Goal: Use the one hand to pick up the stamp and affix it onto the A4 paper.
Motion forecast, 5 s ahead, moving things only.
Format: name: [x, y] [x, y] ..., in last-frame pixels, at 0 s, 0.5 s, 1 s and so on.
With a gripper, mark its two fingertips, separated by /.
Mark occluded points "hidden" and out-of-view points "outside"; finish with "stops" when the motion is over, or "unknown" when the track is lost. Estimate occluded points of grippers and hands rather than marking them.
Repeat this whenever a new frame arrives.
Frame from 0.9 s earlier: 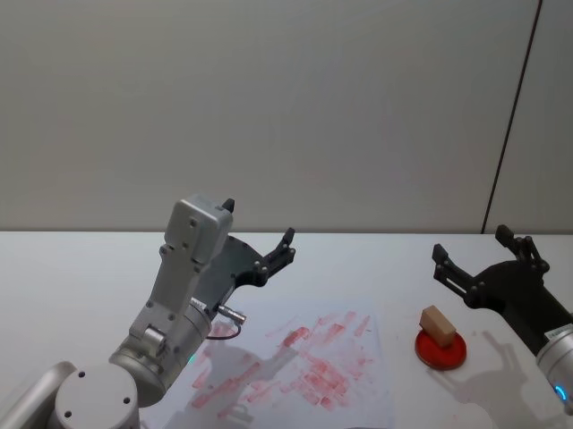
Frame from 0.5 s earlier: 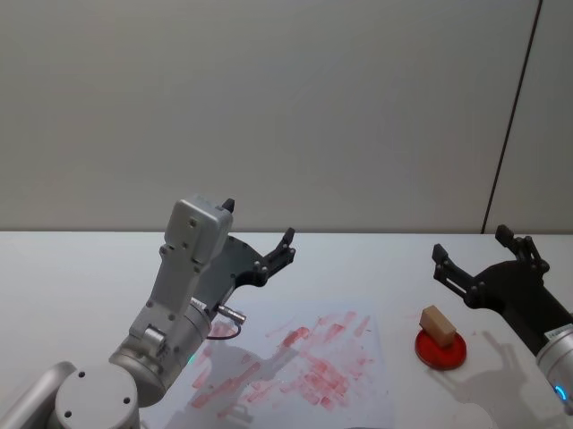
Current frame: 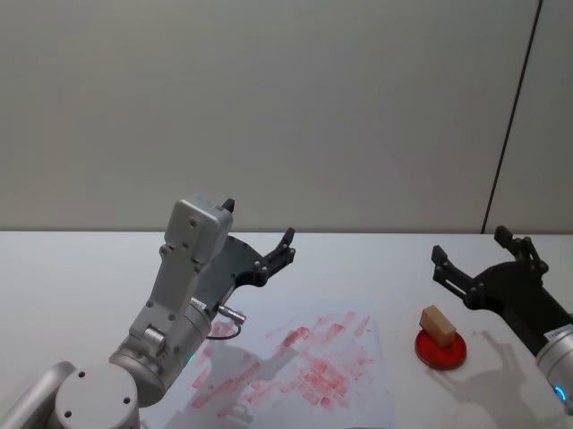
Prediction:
wooden block stamp: [438, 326] [438, 326] [438, 326] [438, 326] [438, 326] [436, 321] [414, 308] [384, 307] [362, 320] [352, 333] [352, 336]
robot's right gripper: [439, 253]/[497, 234] [431, 282]/[485, 259] [424, 316]/[474, 292] [415, 333]/[463, 309] [420, 332]/[449, 318] [431, 324]/[442, 319] [411, 310]/[421, 303] [376, 310]/[386, 303] [356, 322]/[366, 315] [345, 336]/[355, 329] [345, 340]/[355, 333]

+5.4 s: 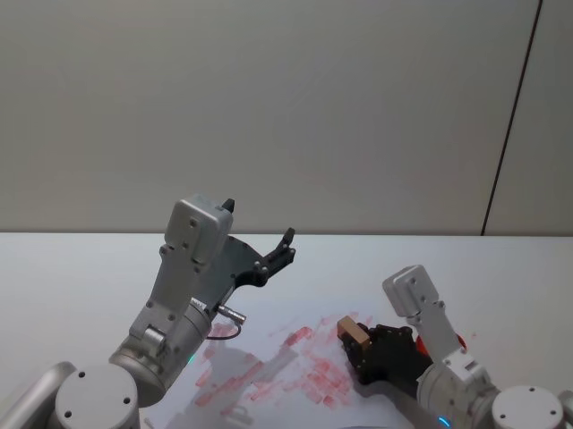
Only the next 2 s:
wooden block stamp: [354, 336] [373, 304] [395, 280] [417, 307] [428, 324]
robot's right gripper: [348, 340]/[358, 333] [356, 301]/[367, 295] [389, 283]/[400, 277] [411, 308]/[422, 302] [421, 326]/[432, 320]

